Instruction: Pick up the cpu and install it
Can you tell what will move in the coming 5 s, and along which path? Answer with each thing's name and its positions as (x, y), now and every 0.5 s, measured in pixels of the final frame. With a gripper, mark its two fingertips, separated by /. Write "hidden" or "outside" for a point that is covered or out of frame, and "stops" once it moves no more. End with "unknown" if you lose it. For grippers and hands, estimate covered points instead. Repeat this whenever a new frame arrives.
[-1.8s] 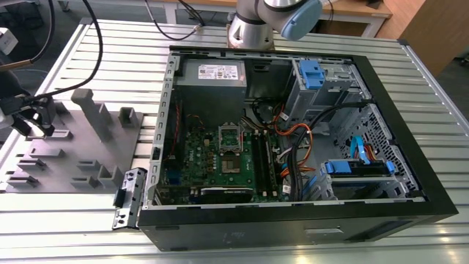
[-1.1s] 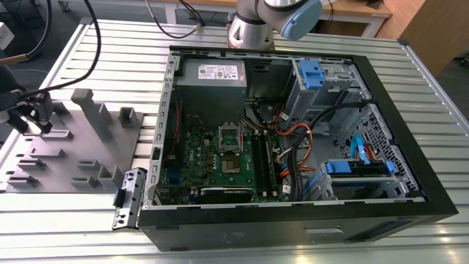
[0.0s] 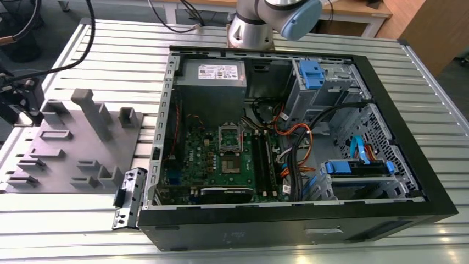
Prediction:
silver square CPU: (23, 120) (16, 113) (8, 105) (3, 95) hidden hidden hidden hidden hidden hidden hidden
gripper: (42, 127)/(21, 128) (35, 120)/(13, 121) (27, 112)/(4, 113) (19, 104)/outside (11, 96)/outside (6, 90)/outside (4, 88)/outside (4, 88)/outside (4, 88)/outside (10, 88)/outside (17, 88)/outside

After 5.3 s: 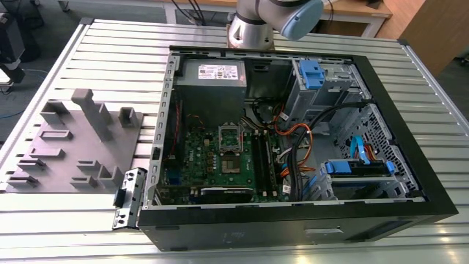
silver square CPU: (2, 78) (10, 78) (18, 78) (21, 78) (24, 78) (27, 78) (33, 78) (40, 78) (51, 79) (65, 79) (79, 80)
gripper: (22, 88)/outside (30, 88)/(4, 89) (38, 88)/(13, 89) (47, 89)/(21, 89) (48, 89)/(23, 89) (48, 89)/(23, 89) (51, 89)/(26, 89) (60, 89)/(34, 89) (72, 89)/(47, 89) (85, 89)/(60, 89) (99, 89)/(74, 89)

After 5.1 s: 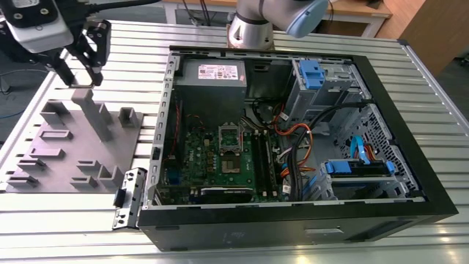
silver square CPU: (82, 80) (100, 81) (113, 81) (127, 82) (141, 82) (157, 83) (171, 83) (184, 84) (190, 84) (196, 85) (202, 85)
gripper: (102, 89)/(77, 89) (117, 89)/(92, 89) (131, 90)/(107, 90) (146, 90)/(122, 90) (160, 90)/(136, 90) (174, 90)/(150, 90) (188, 91)/(164, 91) (202, 91)/(178, 91) (213, 91)/(191, 91) stops

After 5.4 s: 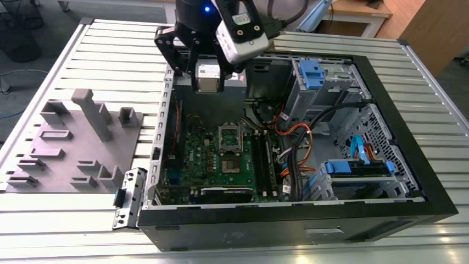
silver square CPU: (207, 86) (216, 88) (219, 91) (221, 95) (221, 99) (225, 102) (228, 105) (229, 108) stops
gripper: (223, 92)/(200, 92) (229, 94)/(207, 94) (233, 98)/(211, 98) (234, 102)/(213, 102) (234, 106)/(213, 105) (237, 108)/(216, 107) (241, 110)/(221, 110) (242, 115)/(222, 115) stops

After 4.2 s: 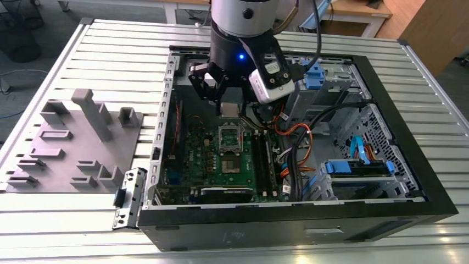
silver square CPU: (229, 111) (229, 111) (229, 112) (229, 113) (229, 116) (229, 119) (229, 122) (228, 126) (228, 129) (228, 132) (228, 135)
gripper: (242, 116)/(222, 116) (242, 117)/(222, 117) (242, 117)/(222, 117) (242, 118)/(222, 118) (242, 121)/(222, 121) (242, 124)/(222, 124) (241, 127)/(221, 127) (241, 131)/(221, 131) (240, 134)/(221, 134) (240, 137)/(221, 137) (240, 140)/(221, 140)

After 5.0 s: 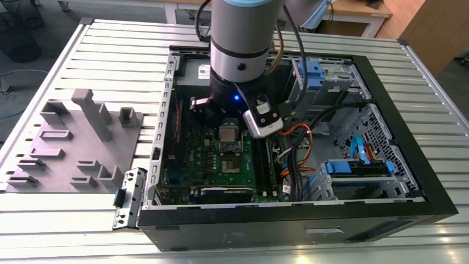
silver square CPU: (228, 135) (227, 138) (227, 139) (227, 140) (227, 141) (227, 143) (227, 145) (227, 147) (228, 149) stops
gripper: (240, 140)/(221, 140) (239, 143)/(221, 143) (239, 144)/(221, 144) (239, 144)/(221, 144) (239, 145)/(221, 145) (240, 147)/(222, 147) (240, 149)/(222, 149) (240, 151)/(222, 152) (240, 153)/(222, 154) (242, 155)/(224, 155) (243, 157)/(225, 157)

